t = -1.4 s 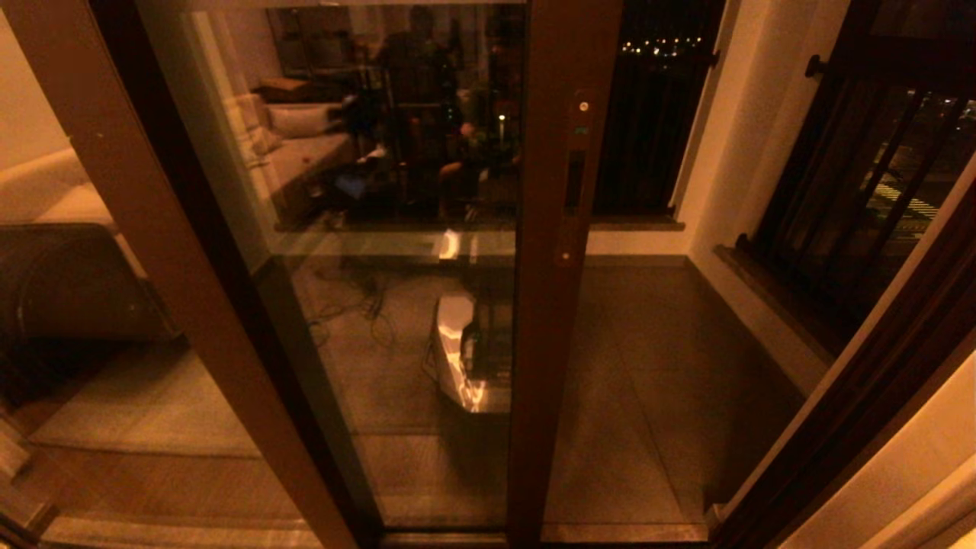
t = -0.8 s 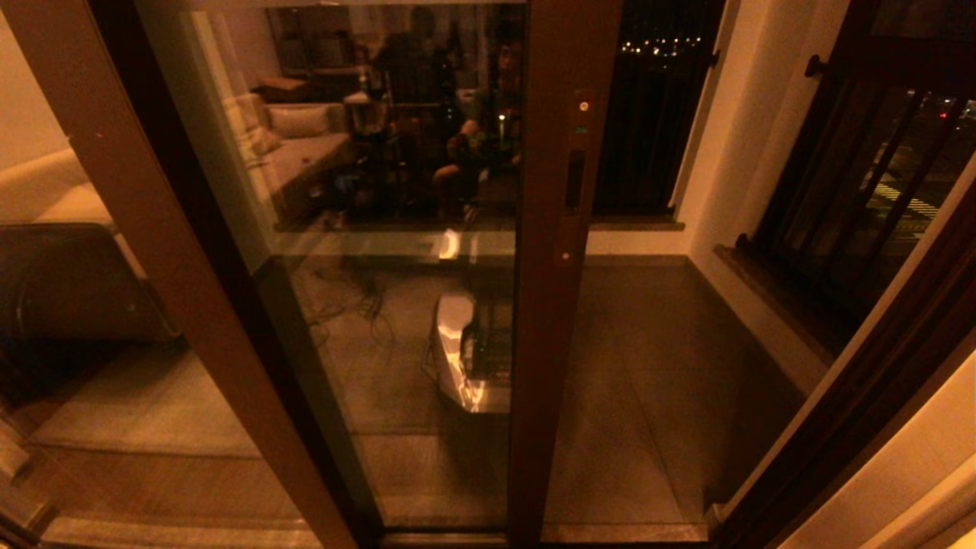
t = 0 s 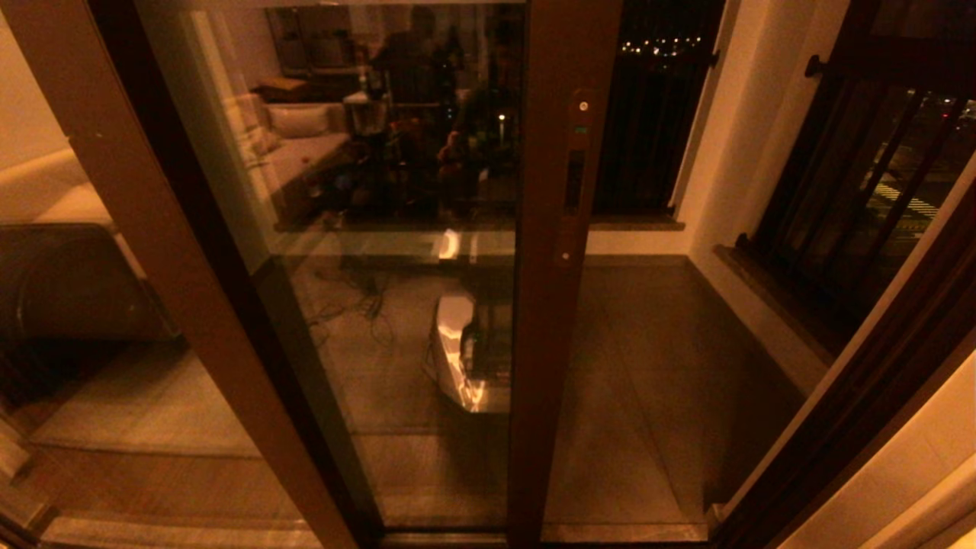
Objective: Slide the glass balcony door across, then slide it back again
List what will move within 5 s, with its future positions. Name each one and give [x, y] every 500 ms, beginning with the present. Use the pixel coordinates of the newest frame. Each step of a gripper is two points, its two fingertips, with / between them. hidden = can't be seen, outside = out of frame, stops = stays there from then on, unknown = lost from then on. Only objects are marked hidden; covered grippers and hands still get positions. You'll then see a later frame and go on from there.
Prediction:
robot's right gripper: outside outside outside outside [919, 237]/[919, 237] [700, 222]/[702, 222] [644, 227]/[647, 226] [590, 204]/[593, 204] [590, 187]/[593, 187] [602, 172]/[605, 172] [592, 164]/[595, 163]

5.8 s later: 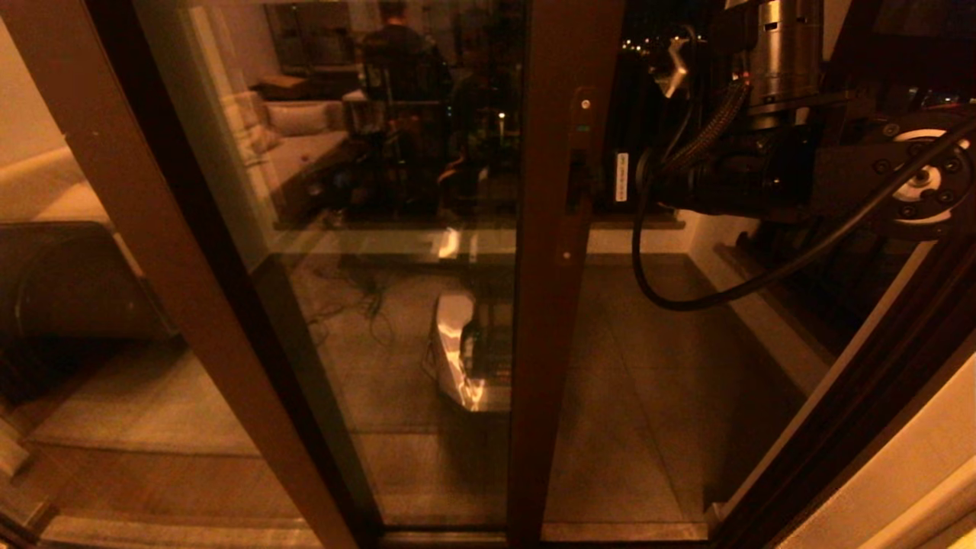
brown-framed sliding glass door: [290, 259] [290, 259] [293, 259] [298, 259] [306, 259] [315, 259] [327, 258] [341, 258] [353, 257] stops
robot's right gripper: [599, 161]/[602, 161] [611, 161]/[613, 161] [620, 160]/[622, 159] [631, 159]/[634, 159] [642, 153]/[644, 153] [663, 159]/[666, 159] [683, 161]/[685, 161] [703, 160]/[706, 160] [719, 165]/[722, 165] [731, 171]/[734, 171] [742, 171]/[745, 171]

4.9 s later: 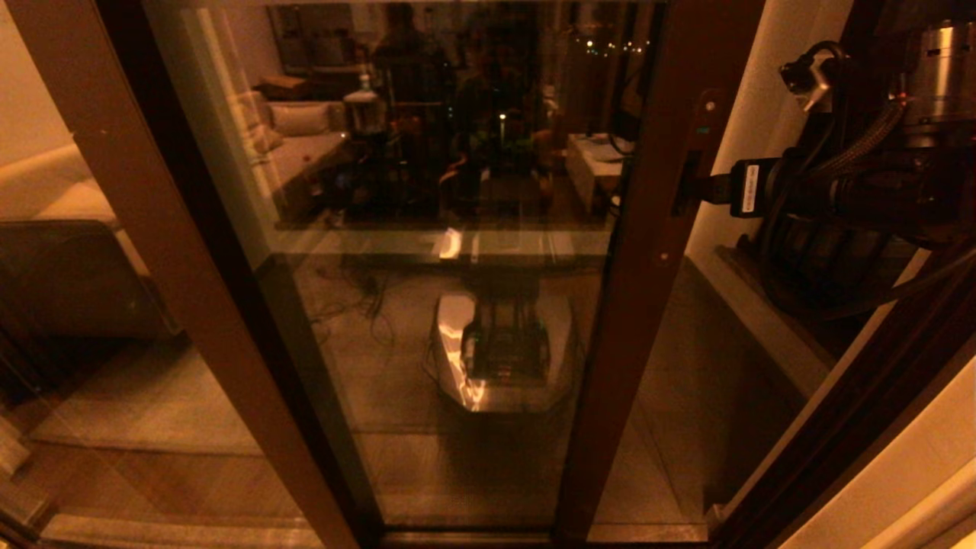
brown-framed sliding glass door: [358, 256] [367, 256] [384, 256] [394, 255] [402, 254] [411, 254] [419, 253] [428, 253] [431, 253] [433, 252] [443, 252]
robot's right gripper: [740, 171]/[743, 171] [750, 171]/[753, 171] [767, 172]/[770, 172] [783, 180]/[786, 180] [801, 178]/[804, 178] [812, 178]/[815, 178] [826, 177]/[829, 177] [844, 174]/[847, 174] [858, 176]/[861, 176] [868, 176]/[871, 176] [883, 177]/[886, 177]

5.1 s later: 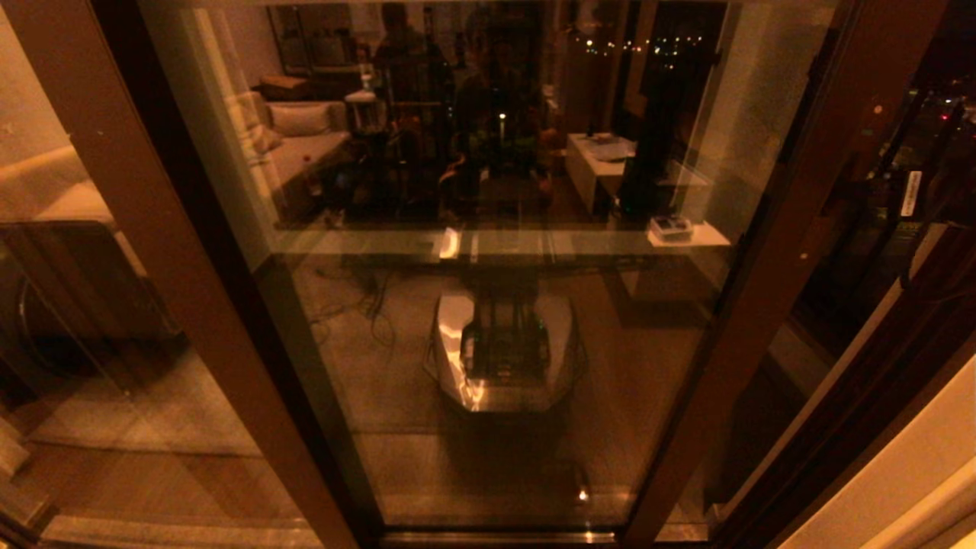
brown-framed sliding glass door: [447, 252] [470, 250] [480, 249] stops
robot's right gripper: [889, 177]/[892, 177] [918, 178]/[921, 178] [941, 182]/[945, 182] [959, 184]/[962, 184] [974, 187]/outside outside [935, 194]/[939, 194] [974, 179]/outside [941, 181]/[945, 182] [939, 187]/[943, 187] [930, 189]/[933, 189]

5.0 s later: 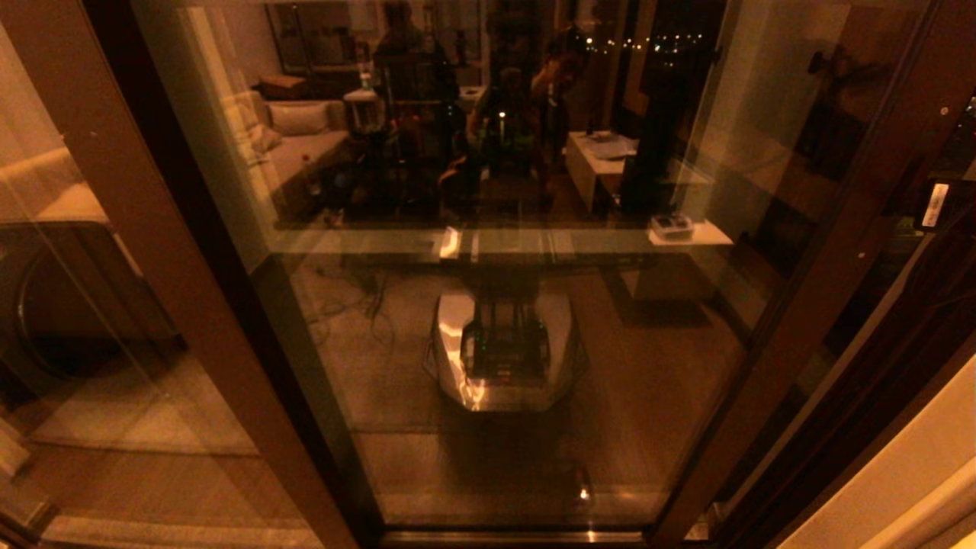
brown-framed sliding glass door: [482, 249] [482, 249] [482, 249] [482, 249] [482, 249] [482, 249] [482, 249] [487, 249] [497, 249] [504, 248] [512, 247]
robot's right gripper: [930, 189]/[933, 189] [921, 190]/[924, 190] [927, 188]/[930, 188] [928, 186]/[932, 186] [912, 186]/[916, 186] [904, 191]/[908, 192] [917, 194]/[921, 195] [929, 195]/[933, 196] [947, 194]/[951, 195] [968, 193]/[971, 193] outside

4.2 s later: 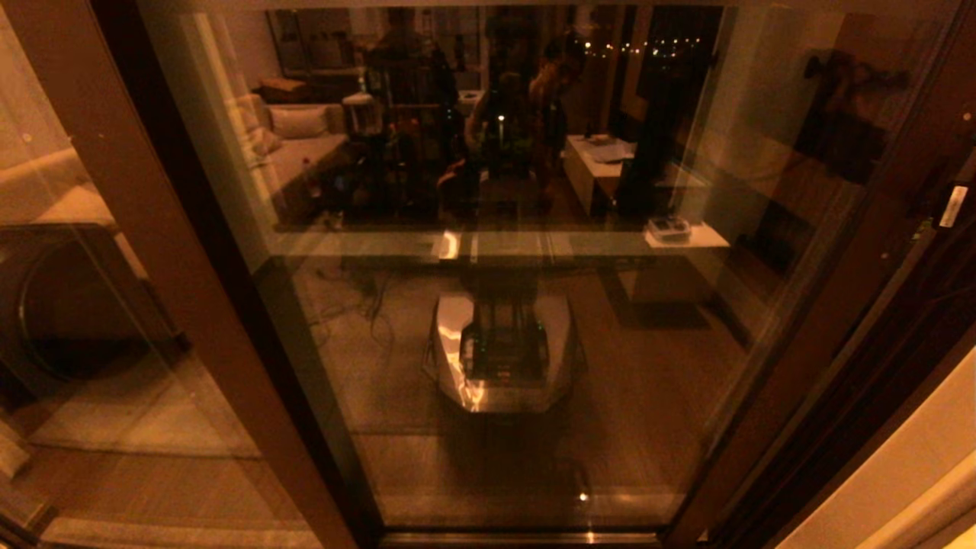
brown-framed sliding glass door: [500, 249] [507, 247] [514, 246] [520, 246] [520, 246] [520, 246] [520, 246] [520, 246] [523, 247] [535, 245] [548, 244]
robot's right gripper: [956, 193]/[960, 194] [974, 193]/outside outside outside outside [972, 183]/[974, 183] [945, 186]/[948, 186] [931, 190]/[935, 190] [934, 193]/[937, 194] [944, 191]/[947, 191] [957, 189]/[961, 189]

